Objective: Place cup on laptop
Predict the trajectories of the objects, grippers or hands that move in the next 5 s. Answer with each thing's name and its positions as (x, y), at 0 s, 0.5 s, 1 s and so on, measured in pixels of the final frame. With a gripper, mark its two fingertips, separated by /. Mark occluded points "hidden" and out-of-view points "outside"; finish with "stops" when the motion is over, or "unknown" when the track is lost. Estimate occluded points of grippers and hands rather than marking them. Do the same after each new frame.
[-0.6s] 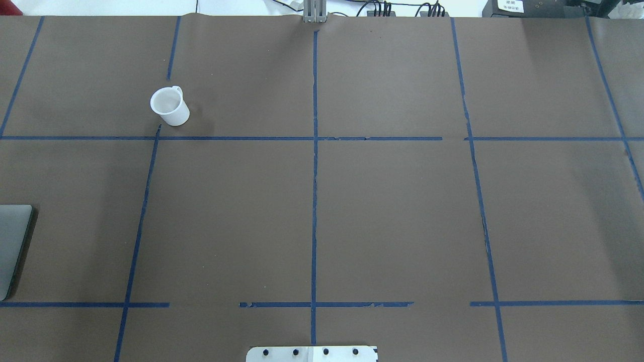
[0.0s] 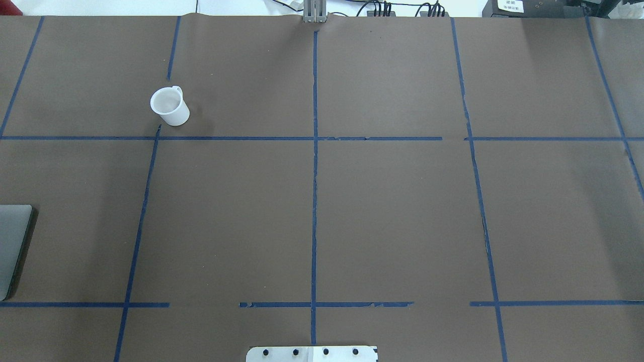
white cup: (170, 106) (170, 106) (170, 106) (170, 106) (170, 106) (171, 106) (173, 108) (172, 112) (156, 92) (115, 92) (30, 105)
robot's left gripper: outside outside outside (65, 45)/(99, 54) (134, 55)/(168, 61) (159, 87)/(190, 92) (166, 100)/(192, 104) (177, 104)/(182, 104) (165, 84)/(170, 84) (102, 79)/(108, 79) (5, 115)/(11, 116)

